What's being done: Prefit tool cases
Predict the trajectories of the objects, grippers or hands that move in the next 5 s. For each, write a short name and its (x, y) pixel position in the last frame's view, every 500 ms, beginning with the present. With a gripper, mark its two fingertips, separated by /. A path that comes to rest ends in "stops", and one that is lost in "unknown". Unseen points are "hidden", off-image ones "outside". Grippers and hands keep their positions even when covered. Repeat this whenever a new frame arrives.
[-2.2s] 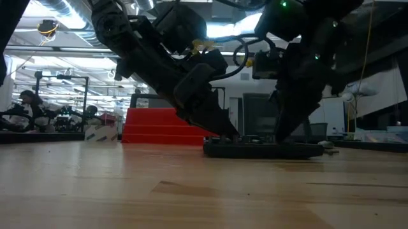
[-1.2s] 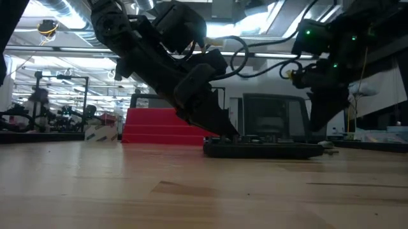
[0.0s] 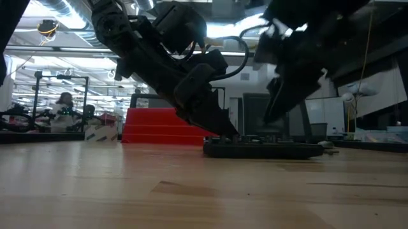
small metal socket: (273, 139) (273, 139) (273, 139) (273, 139) (273, 139) (284, 131) (308, 125) (328, 140) (345, 151) stops
left gripper: (235, 139)/(238, 136) (235, 139)/(238, 136) (235, 139)/(238, 136) (235, 139)/(238, 137) (235, 139)/(238, 137) (235, 139)/(238, 137) (235, 134)/(239, 131) (237, 119)/(240, 115) (236, 110)/(238, 106) (223, 124)/(226, 121) (217, 134)/(221, 132)
right gripper: (268, 124)/(264, 120) (273, 132)/(268, 128) (278, 139)/(272, 135) (278, 141)/(273, 137) (278, 143)/(275, 139) (287, 133)/(284, 130) (299, 117)/(296, 113) (297, 113)/(293, 109) (294, 112)/(289, 108) (283, 123)/(276, 119) (277, 133)/(270, 129)

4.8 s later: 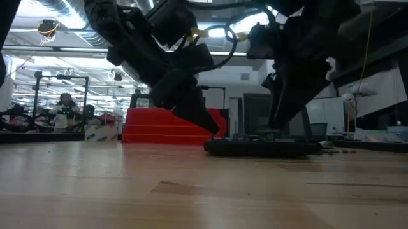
left gripper: (215, 133)/(219, 130) (221, 137)/(224, 134) (226, 138)/(229, 135) stops
right gripper: (276, 130)/(269, 126) (278, 138)/(271, 134) (275, 144)/(268, 141) (276, 145)/(270, 141) (283, 145)/(278, 141) (295, 143)/(290, 141) (297, 141)/(293, 140) (286, 140)/(281, 137) (274, 138)/(270, 135) (269, 140)/(264, 136) (274, 144)/(270, 140)

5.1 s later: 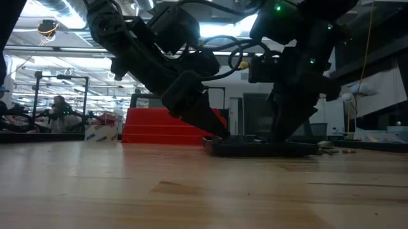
left gripper: (226, 138)/(229, 135) (224, 138)/(228, 135) (224, 140)/(228, 136) (224, 140)/(228, 136) (224, 140)/(228, 136) (225, 140)/(229, 136) (234, 141)/(237, 137) stops
right gripper: (275, 144)/(270, 141) (270, 144)/(266, 140) (264, 125)/(260, 121) (287, 130)/(282, 127) (312, 137)/(306, 134) (265, 105)/(260, 102) (253, 104)/(249, 100) (267, 124)/(262, 120) (268, 135)/(263, 131) (269, 143)/(264, 139) (271, 135)/(268, 132)

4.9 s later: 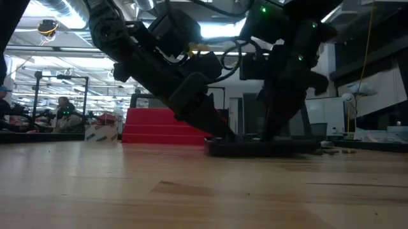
left gripper: (232, 141)/(235, 137) (233, 141)/(237, 137) (233, 141)/(237, 137) (233, 141)/(237, 137) (234, 141)/(237, 137) (234, 141)/(237, 137) (234, 141)/(237, 137) (234, 140)/(237, 137) (235, 128)/(238, 124) (226, 113)/(229, 110) (203, 95)/(206, 92)
right gripper: (266, 141)/(263, 138) (285, 119)/(281, 116) (298, 133)/(294, 131) (276, 127)/(272, 124) (266, 133)/(262, 129) (263, 141)/(258, 138) (255, 122)/(252, 118) (302, 122)/(299, 119) (293, 119)/(290, 116) (286, 113)/(283, 110) (281, 112)/(277, 109)

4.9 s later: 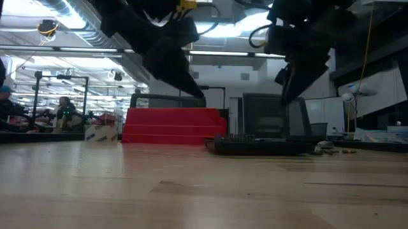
metal screwdriver bit: (217, 139) (217, 139) (217, 139) (213, 139) (211, 139) (211, 139) (211, 139) (216, 139) (204, 129) (180, 134) (163, 148)
left gripper: (200, 99)/(203, 96) (209, 87)/(213, 83) (204, 118)/(207, 115) (206, 130)/(209, 128) (209, 138)/(212, 134) (211, 136)/(216, 130) (210, 145)/(214, 140) (215, 140)/(219, 137) (203, 128)/(207, 125) (181, 128)/(185, 126) (168, 137)/(173, 135)
right gripper: (286, 105)/(281, 102) (268, 133)/(264, 130) (277, 142)/(273, 139) (274, 143)/(271, 140) stops

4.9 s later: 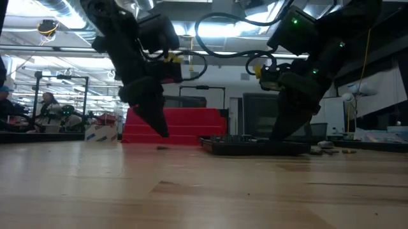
metal screwdriver bit: (214, 139) (214, 139) (214, 139) (213, 135) (213, 128) (213, 122) (193, 130) (166, 144) stops
left gripper: (164, 137)/(168, 136) (185, 133)/(190, 131) (206, 129)/(211, 125) (214, 125)/(219, 121) (213, 122)/(217, 119) (212, 120)/(216, 116) (193, 130)/(196, 127) (170, 137)/(174, 135) (186, 110)/(191, 107) (212, 118)/(218, 113) (214, 129)/(219, 124)

